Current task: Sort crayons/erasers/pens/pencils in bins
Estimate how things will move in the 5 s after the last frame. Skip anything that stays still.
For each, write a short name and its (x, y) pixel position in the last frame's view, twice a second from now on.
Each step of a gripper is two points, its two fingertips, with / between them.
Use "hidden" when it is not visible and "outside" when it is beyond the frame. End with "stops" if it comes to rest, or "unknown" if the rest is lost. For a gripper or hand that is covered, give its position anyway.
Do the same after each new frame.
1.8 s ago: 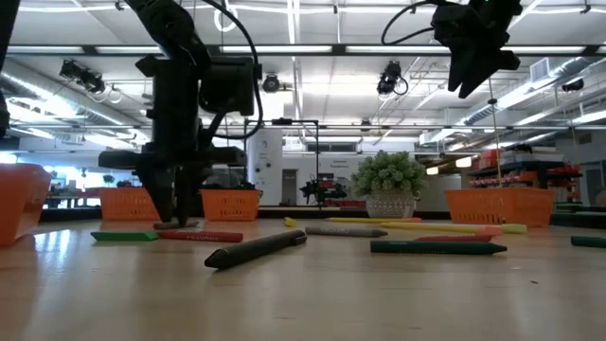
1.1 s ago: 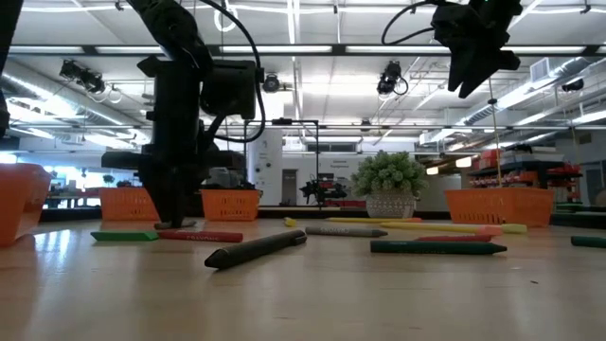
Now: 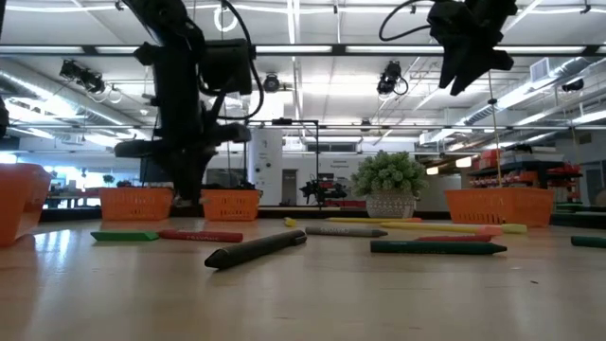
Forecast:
brown crayon: (189, 203) (208, 185) (227, 167) hidden hidden hidden hidden hidden hidden hidden hidden
robot's left gripper: (190, 204)/(193, 204) (239, 148)/(242, 147) (230, 165)/(233, 164) (231, 203)/(235, 203) (236, 204)/(238, 204) (254, 150)/(257, 150) (233, 83)/(237, 81) (208, 51)/(210, 47) outside outside outside
robot's right gripper: (442, 89)/(452, 96) (439, 88)/(450, 96) (438, 88)/(451, 96) (437, 87)/(451, 95) (436, 86)/(451, 94) (389, 75)/(403, 88) (348, 113)/(364, 127) (322, 74)/(334, 94) (364, 49)/(384, 73) (328, 83)/(355, 103) (274, 160)/(304, 177)

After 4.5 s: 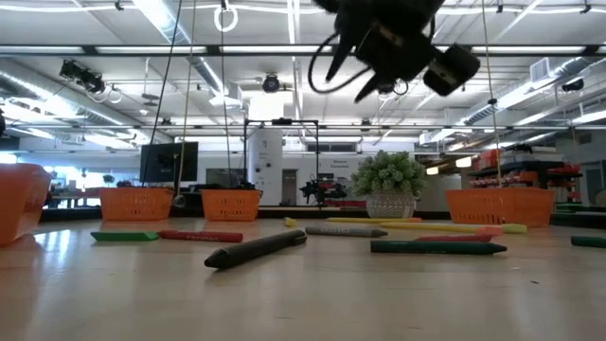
black crayon: (256, 249) (256, 249) (256, 249) (256, 249) (255, 249) (254, 249) (252, 249) (252, 249) (252, 249) (264, 248) (277, 247)
robot's right gripper: (328, 83)/(355, 103) (274, 160)/(304, 177) (262, 179)/(300, 193) (263, 191)/(303, 205) (273, 218)/(311, 232) (288, 229)/(326, 242) (247, 203)/(284, 221) (263, 213)/(301, 229) (283, 234)/(320, 248) (301, 234)/(336, 245) (307, 231)/(341, 239)

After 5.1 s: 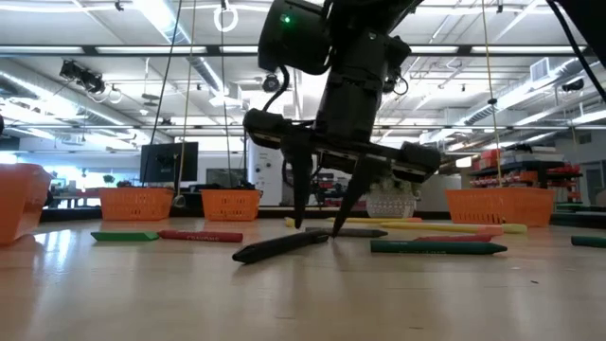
black crayon: (279, 246) (279, 246) (283, 246) (289, 244) (254, 243) (253, 243) (252, 244) (248, 246) (285, 230) (385, 147) (437, 144)
robot's right gripper: (300, 227)/(333, 236) (291, 228)/(325, 238) (305, 235)/(320, 239) (298, 230)/(309, 234) (297, 192)/(304, 194) (255, 159)/(274, 168) (227, 201)/(260, 216) (240, 245)/(261, 254) (274, 236)/(282, 239) (396, 133)/(401, 133) (438, 122)/(442, 121)

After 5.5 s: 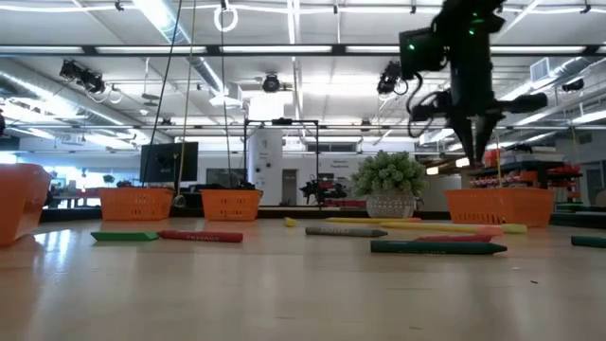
robot's left gripper: outside outside outside (259, 4)/outside (255, 13)/(256, 9) (251, 14)/(254, 8) outside (227, 5)/outside stops
robot's right gripper: (475, 167)/(479, 166) (501, 192)/(505, 192) (453, 163)/(456, 164) (404, 125)/(408, 127) (342, 141)/(353, 150) (274, 127)/(286, 135) (262, 175)/(277, 180) (275, 204)/(292, 207) (277, 221)/(297, 223) (282, 227)/(296, 228) (287, 228)/(295, 229)

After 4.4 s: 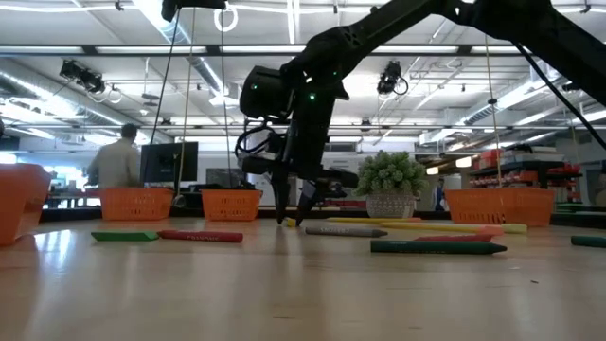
yellow crayon: (290, 223) (288, 222) (315, 192) (349, 154) (406, 142) (489, 151) (512, 166) (512, 174) (509, 180) (503, 187) hidden
robot's left gripper: (226, 7)/outside (226, 6)/outside (226, 6)/outside (226, 7)/(228, 1) (225, 8)/(227, 3) (225, 8)/(227, 4) (225, 8)/(227, 4) (226, 8)/(227, 4) (223, 14)/(224, 10) stops
robot's right gripper: (280, 226)/(296, 227) (287, 228)/(295, 229) (298, 226)/(306, 227) (336, 144)/(343, 144) (411, 148)/(418, 147) (492, 152)/(502, 151) (520, 171)/(531, 171) (504, 176)/(513, 176) (505, 186)/(514, 185) (494, 193)/(504, 193) (509, 210)/(519, 210)

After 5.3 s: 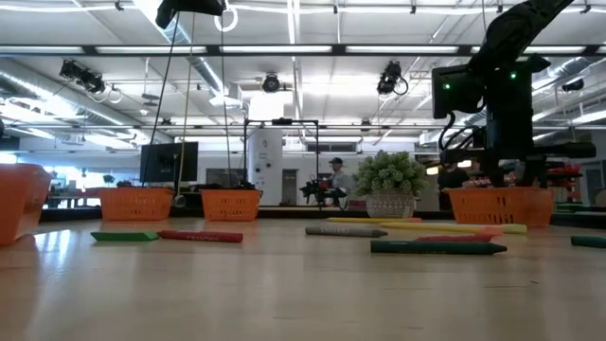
robot's left gripper: (223, 14)/(223, 12) (223, 13)/(223, 12) (223, 13)/(223, 12) (223, 13)/(223, 12) (223, 13)/(223, 12) (223, 13)/(223, 12) (225, 16)/(225, 15) (222, 20)/(222, 19) (221, 22)/(221, 21) (214, 29)/(215, 27) (171, 64)/(173, 62)
robot's right gripper: (505, 212)/(517, 213) (502, 212)/(520, 212) (492, 207)/(515, 208) (484, 187)/(508, 190) (472, 160)/(493, 165) (443, 115)/(460, 121) (404, 111)/(419, 120) (387, 134)/(404, 145) (458, 168)/(485, 176) (414, 138)/(437, 147) (367, 138)/(386, 145)

